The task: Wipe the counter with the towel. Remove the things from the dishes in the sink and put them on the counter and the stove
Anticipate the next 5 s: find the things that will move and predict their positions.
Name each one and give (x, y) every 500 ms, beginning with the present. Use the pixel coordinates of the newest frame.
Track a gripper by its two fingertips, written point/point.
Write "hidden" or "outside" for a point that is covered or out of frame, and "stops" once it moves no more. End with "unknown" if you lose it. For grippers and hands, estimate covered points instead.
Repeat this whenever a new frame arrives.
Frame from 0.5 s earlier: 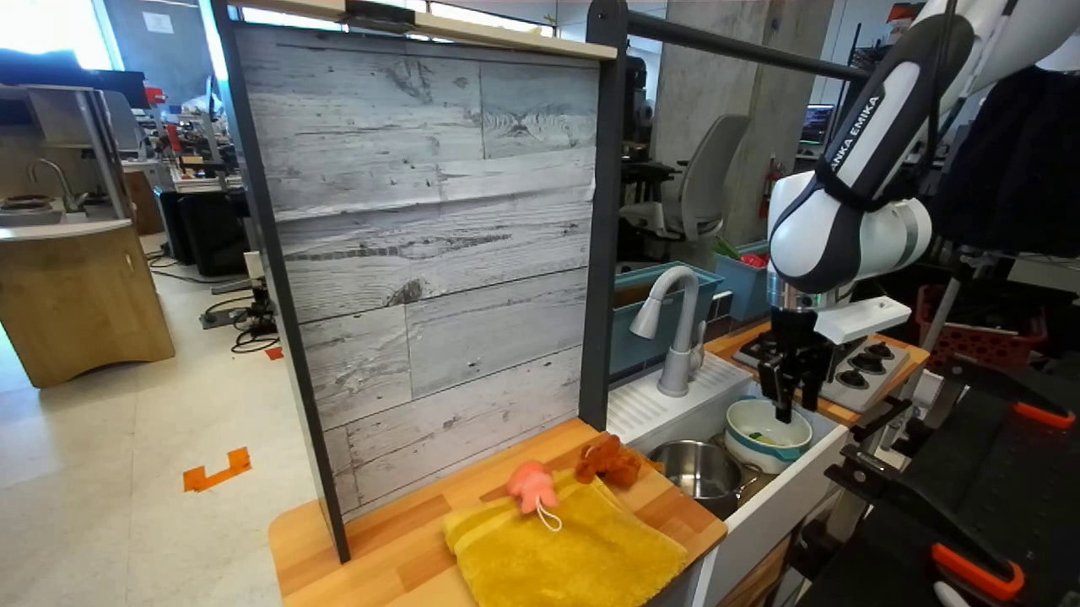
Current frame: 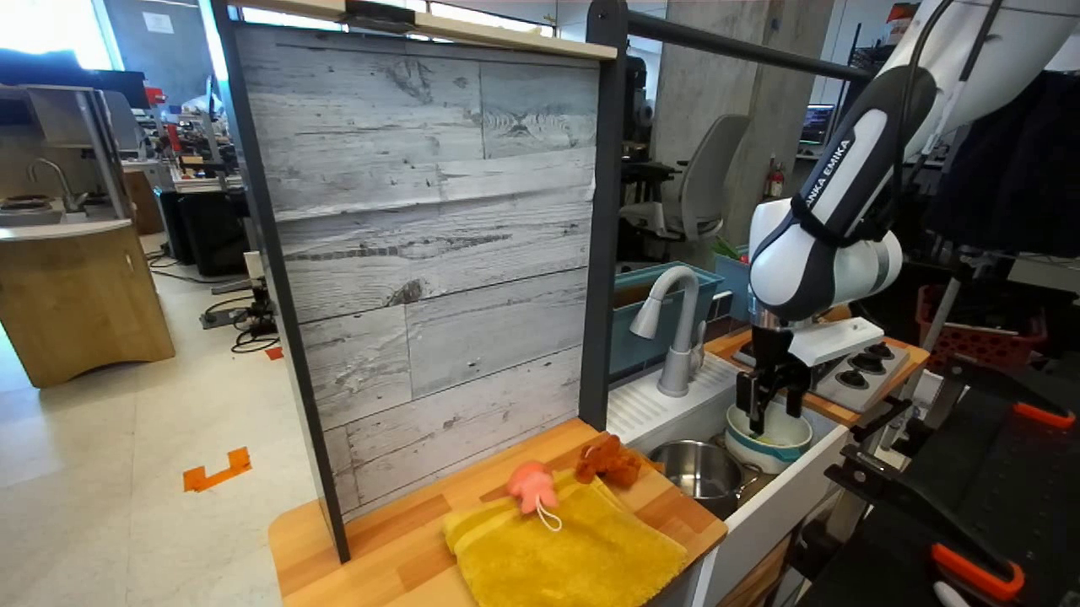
yellow and green plush toy: (756, 438) (757, 439) (758, 440) (761, 436) (769, 416) (774, 403) (742, 470) (624, 474) (529, 435) (533, 443) (537, 452)
gripper: (794, 415)/(760, 431) (782, 428)/(757, 439) (774, 436)/(749, 448) (763, 442)/(760, 443) (773, 430)/(772, 431) (759, 384)/(758, 385) (720, 442)/(719, 443) (590, 435)/(588, 436) (522, 391)/(519, 393) (522, 371)/(491, 390) (599, 319)/(541, 372)

